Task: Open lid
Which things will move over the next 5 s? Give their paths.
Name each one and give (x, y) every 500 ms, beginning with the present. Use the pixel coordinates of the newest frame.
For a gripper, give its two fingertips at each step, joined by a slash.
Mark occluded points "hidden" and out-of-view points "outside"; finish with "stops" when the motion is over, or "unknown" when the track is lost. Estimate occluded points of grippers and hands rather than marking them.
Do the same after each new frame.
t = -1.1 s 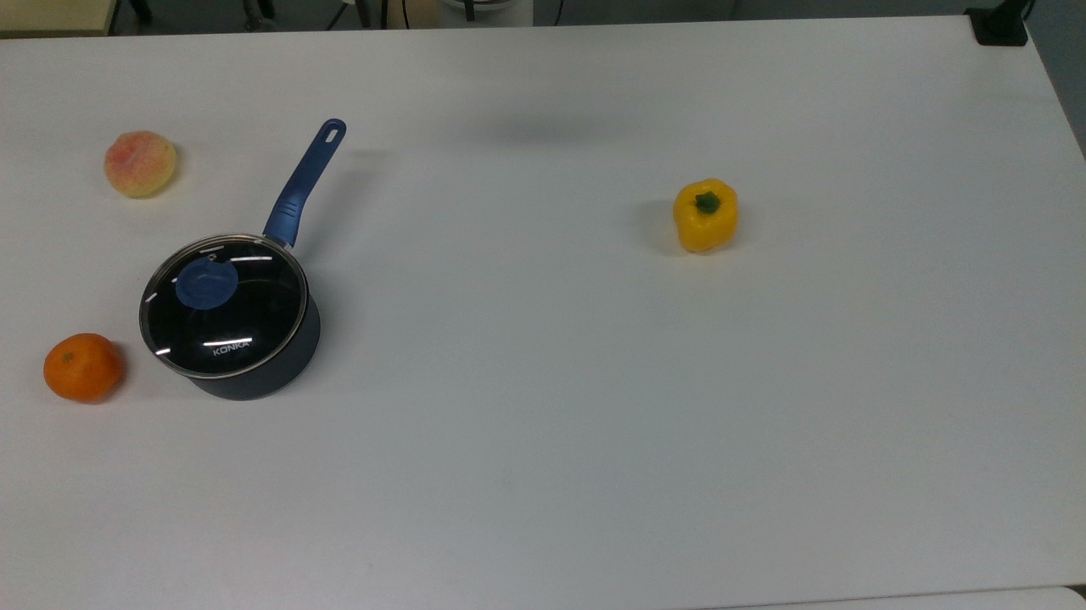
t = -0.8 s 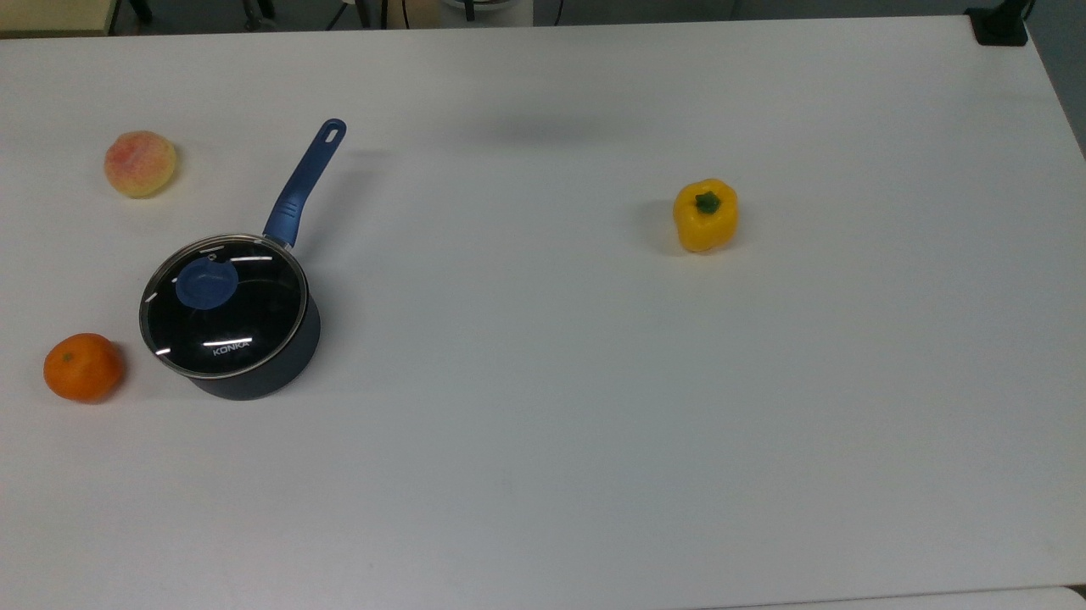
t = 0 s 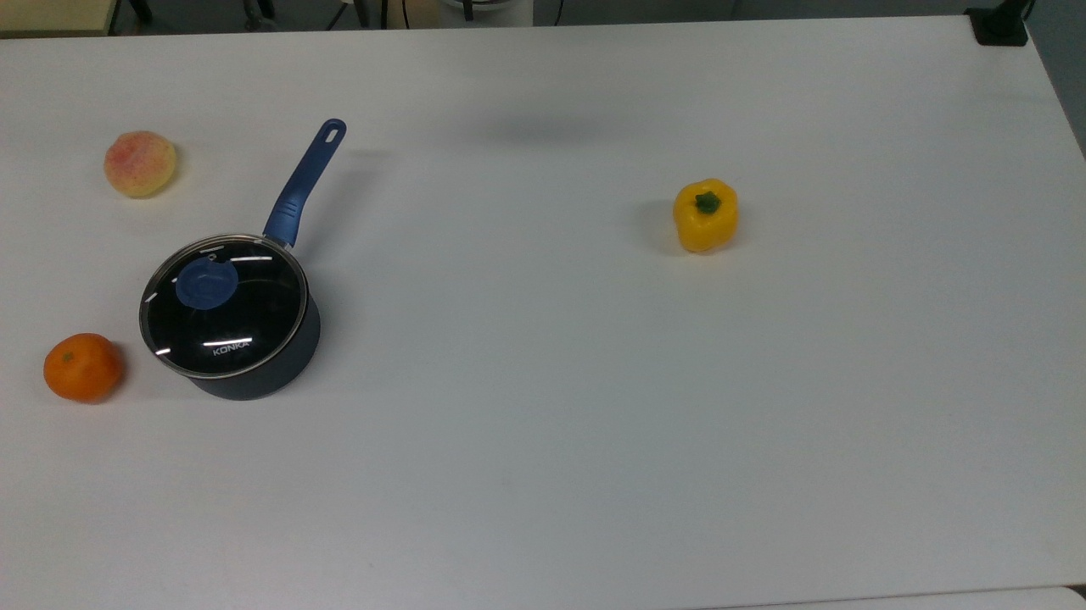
gripper: (368, 22)/(463, 16) (358, 17)/(452, 12) (298, 9)/(392, 14) (195, 62)/(280, 89) (142, 121)/(220, 156) (150, 206)/(224, 242) (162, 249)/(234, 284) (162, 265)/(234, 299) (172, 272)/(244, 305) (186, 283)/(236, 306) (173, 273)/(225, 297)

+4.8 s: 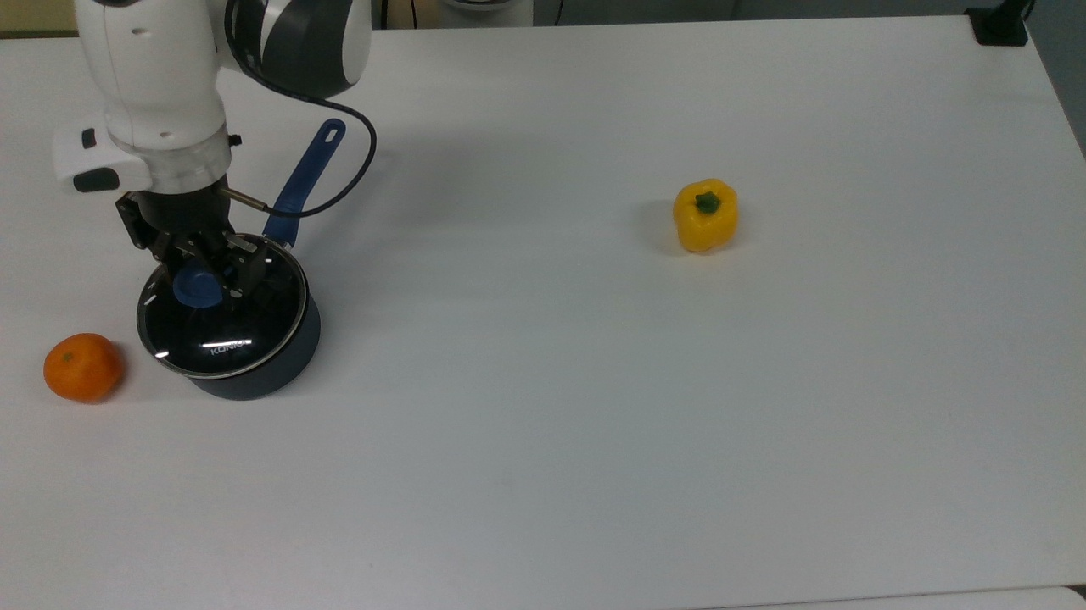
glass lid with blue knob: (222, 305) (234, 270) (317, 144) (425, 57) (466, 88) (480, 135) (476, 159) stops
gripper: (183, 281)/(233, 304) (177, 250)/(231, 272) (262, 130)/(323, 145) (385, 27)/(445, 30) (452, 70)/(503, 67) (455, 126)/(503, 124) (452, 144)/(499, 145) (451, 144)/(503, 145) (433, 113)/(507, 117) (431, 0)/(520, 6) outside

